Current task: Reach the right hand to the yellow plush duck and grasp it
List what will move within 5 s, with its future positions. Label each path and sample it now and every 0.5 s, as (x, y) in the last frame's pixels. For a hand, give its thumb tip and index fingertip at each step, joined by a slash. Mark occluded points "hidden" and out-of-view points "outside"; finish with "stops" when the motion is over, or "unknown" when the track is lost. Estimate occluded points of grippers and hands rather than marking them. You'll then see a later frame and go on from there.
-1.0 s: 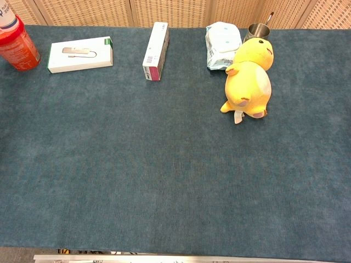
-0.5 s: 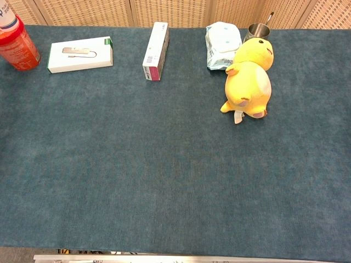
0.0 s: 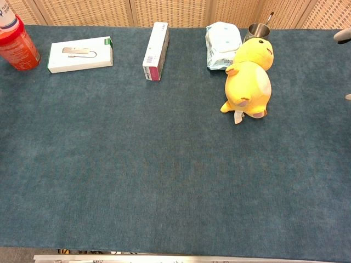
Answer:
yellow plush duck: (249, 79) (249, 79) (249, 79) (249, 79) (248, 79) (244, 78) (242, 77) (241, 77) (241, 78) (245, 79) (247, 80)
right robot hand: (346, 97)/(335, 38) (283, 96)/(273, 41) (247, 96)/(234, 47) (235, 105)/(221, 59) (232, 113)/(217, 68) (223, 113)/(208, 69) (214, 109)/(200, 68) (213, 111)/(199, 68) (210, 115)/(193, 72) (212, 117)/(195, 74) (222, 115)/(206, 71)

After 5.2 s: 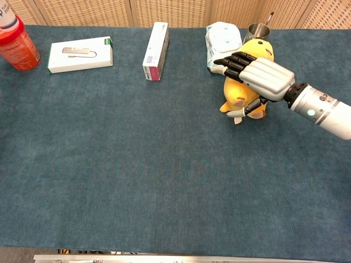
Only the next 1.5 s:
yellow plush duck: (247, 80) (242, 79) (240, 77) (250, 78)
right robot hand: (227, 114)/(211, 70) (213, 119)/(196, 75) (204, 125)/(183, 78) (211, 120)/(188, 66)

